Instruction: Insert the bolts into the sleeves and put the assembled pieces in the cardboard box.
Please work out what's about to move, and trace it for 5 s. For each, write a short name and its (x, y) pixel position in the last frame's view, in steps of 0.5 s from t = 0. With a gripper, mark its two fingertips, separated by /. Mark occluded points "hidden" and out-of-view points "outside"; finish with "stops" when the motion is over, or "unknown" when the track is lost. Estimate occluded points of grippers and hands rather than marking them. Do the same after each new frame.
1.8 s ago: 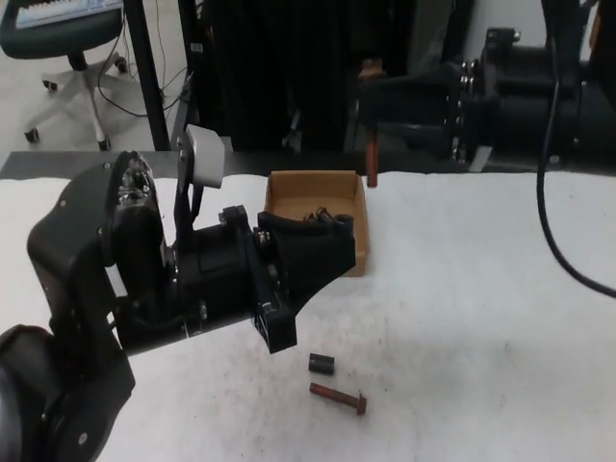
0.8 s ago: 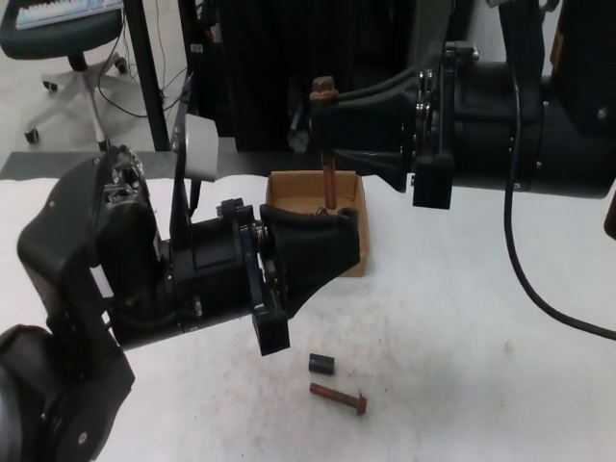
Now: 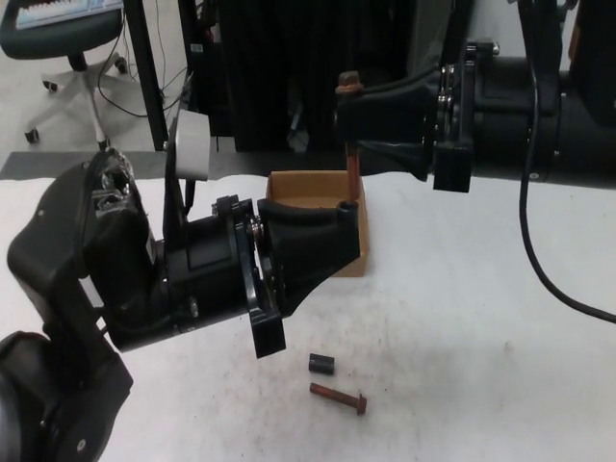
rusty bolt: (351, 136) (345, 139) (339, 143) (333, 146) (329, 117) (324, 125) (323, 142) (323, 157) (321, 156) (317, 176) (314, 188)
black sleeve: (348, 217) (342, 210) (335, 204) (328, 198) (328, 215) (327, 218) (326, 217) (326, 212) (321, 189) (317, 177) (315, 185)
left gripper: (356, 240)/(350, 216) (350, 235)/(342, 208) (343, 230)/(334, 200) (337, 225)/(326, 192) (336, 244)/(326, 209) (333, 246)/(324, 212) (333, 244)/(323, 211) (332, 238)/(322, 207) (329, 210)/(317, 185) (326, 197)/(312, 169) (324, 202)/(311, 179)
right gripper: (339, 120)/(344, 104) (332, 124)/(337, 107) (326, 129)/(331, 111) (320, 133)/(324, 115) (316, 103)/(320, 85) (311, 111)/(315, 93) (310, 129)/(315, 111) (311, 146)/(317, 125) (308, 145)/(315, 118) (299, 167)/(309, 124) (302, 137)/(315, 97)

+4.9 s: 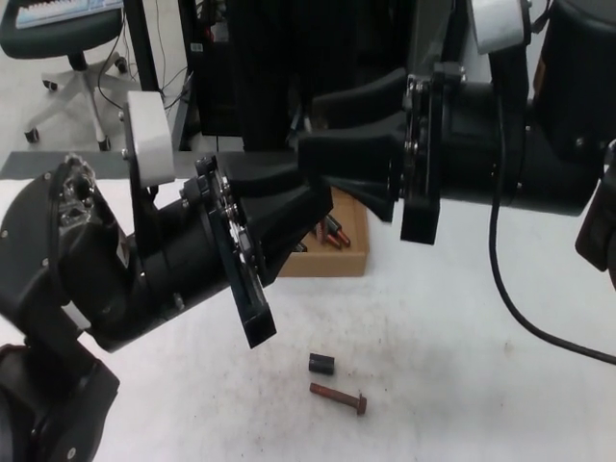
rusty bolt: (319, 179) (298, 222) (297, 229) (300, 227) (304, 225) (309, 238) hidden hidden hidden hidden hidden
black sleeve: (319, 180) (299, 207) hidden hidden hidden (309, 236) hidden hidden hidden hidden hidden
left gripper: (328, 198)/(314, 173) (307, 219)/(300, 203) (306, 222)/(300, 210) (309, 221)/(302, 211) (313, 220)/(305, 212) (315, 250)/(297, 235) (302, 348)/(300, 324) (326, 366)/(324, 343) (323, 372)/(322, 349) (321, 378)/(321, 353) (322, 379)/(322, 355)
right gripper: (299, 156)/(314, 112) (311, 60)/(319, 37) (347, 93)/(351, 78) (387, 159)/(391, 147) (428, 224)/(430, 217) (428, 230)/(429, 223) (420, 238)/(422, 231) (420, 249)/(422, 241) (429, 246)/(431, 238) (438, 239)/(441, 232) (438, 241)/(441, 233)

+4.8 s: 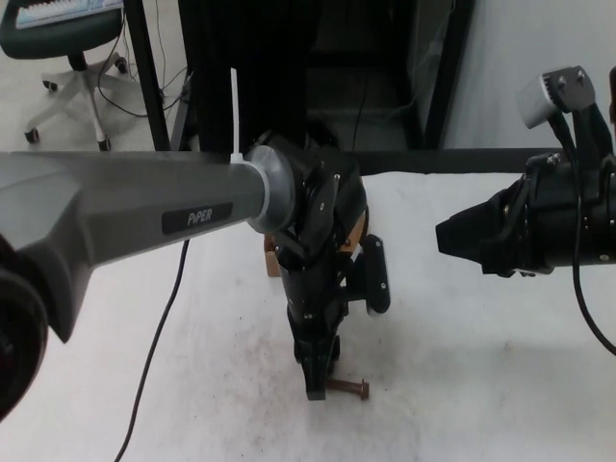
black sleeve: (321, 364) (321, 365) (321, 365) (290, 316) (244, 304) (223, 364) (229, 373) (237, 382) (255, 369) stops
left gripper: (322, 379)/(322, 355) (322, 378)/(322, 356) (322, 378)/(322, 357) (292, 326)/(289, 308) (248, 312)/(241, 296) (228, 372)/(220, 355) (235, 381)/(227, 364) (242, 390)/(233, 366) (284, 388)/(279, 362) (316, 375)/(313, 348) (338, 390)/(337, 364)
right gripper: (438, 241)/(441, 233) (438, 241)/(441, 233) (439, 241)/(441, 234) (439, 248)/(441, 240) (431, 262)/(433, 254) (395, 297)/(398, 289) (390, 301)/(393, 293) (390, 301)/(393, 293) (441, 247)/(443, 240) (470, 220)/(471, 214) (470, 221)/(471, 214)

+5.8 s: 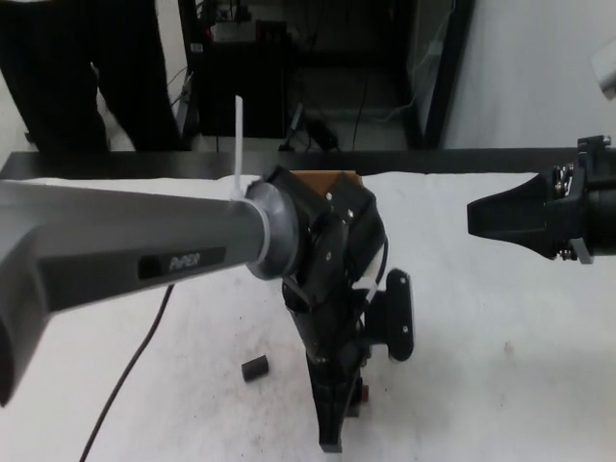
rusty bolt: (341, 389) (341, 390) (344, 367) (348, 335) (305, 240) (250, 248) (194, 263) (158, 323) (143, 363) (140, 372) (139, 375)
left gripper: (336, 403)/(336, 379) (340, 400)/(340, 385) (346, 375)/(345, 362) (351, 342)/(349, 329) (320, 236)/(311, 219) (264, 240)/(255, 223) (207, 252)/(198, 235) (174, 309)/(164, 296) (159, 350)/(151, 336) (156, 359)/(148, 345) (155, 362)/(147, 347)
right gripper: (469, 221)/(470, 215) (468, 222)/(469, 215) (467, 222)/(468, 216) (467, 222)/(468, 216) (471, 188)/(472, 181) (413, 205)/(413, 196) (350, 225)/(348, 216) (314, 320)/(310, 304) (277, 371)/(270, 347) (264, 378)/(256, 355) (260, 379)/(253, 358)

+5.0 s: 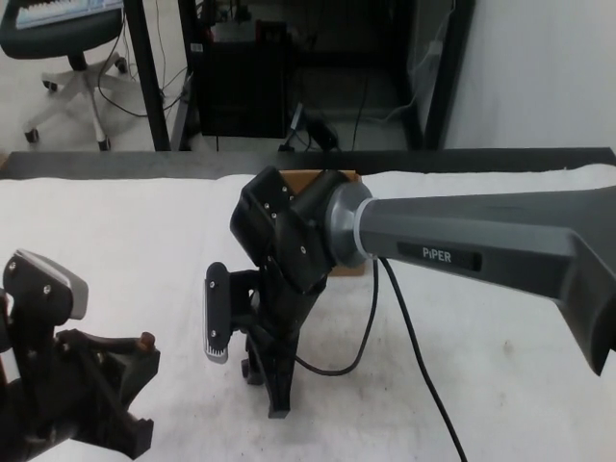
rusty bolt: (139, 375) (148, 366) (158, 356) (216, 368) (251, 331) (248, 331) (251, 337) stops
black sleeve: (255, 369) (276, 306) (297, 244) (388, 128) (426, 110) (426, 136) stops
left gripper: (155, 362)/(147, 347) (166, 355)/(158, 340) (178, 348)/(169, 333) (233, 366)/(225, 353) (264, 333)/(259, 322) (262, 337)/(258, 321) (249, 343)/(245, 322) (248, 348)/(243, 325) (250, 352)/(245, 329) (253, 347)/(250, 332) (254, 346)/(251, 333)
right gripper: (260, 379)/(253, 358) (280, 316)/(273, 296) (301, 252)/(293, 235) (392, 138)/(385, 120) (430, 122)/(423, 103) (430, 149)/(423, 131) (430, 155)/(423, 136) stops

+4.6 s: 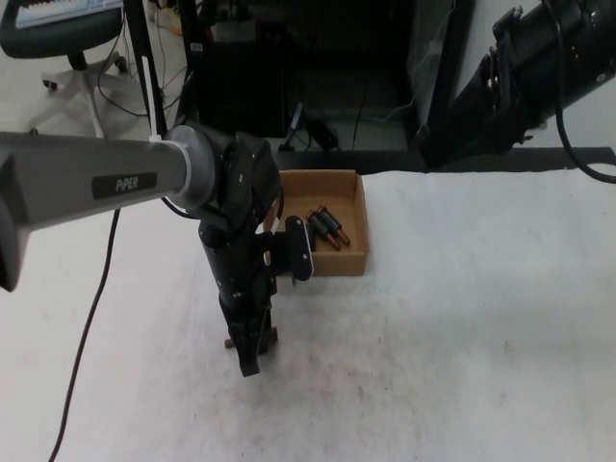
rusty bolt: (251, 339) (251, 339) (251, 339) (263, 210) (275, 80) (282, 9) (283, 25) (283, 41) (288, 80) (289, 97) (288, 92)
black sleeve: (425, 142) (424, 141) (424, 141) (413, 168) (402, 195) (380, 204) (342, 186) (304, 168) (296, 167) (294, 169) (293, 159)
left gripper: (254, 346)/(251, 333) (254, 346)/(251, 333) (254, 346)/(251, 333) (265, 214)/(261, 205) (276, 82)/(270, 77) (284, 7)/(277, 2) (286, 17)/(278, 7) (288, 28)/(280, 12) (295, 65)/(286, 43) (297, 81)/(287, 59) (296, 77)/(286, 56)
right gripper: (429, 156)/(423, 137) (428, 156)/(422, 136) (428, 156)/(422, 136) (416, 184)/(410, 163) (405, 212)/(398, 191) (381, 222)/(376, 200) (340, 205)/(339, 183) (299, 188)/(302, 166) (291, 188)/(295, 165) (289, 190)/(293, 167) (288, 179)/(293, 157)

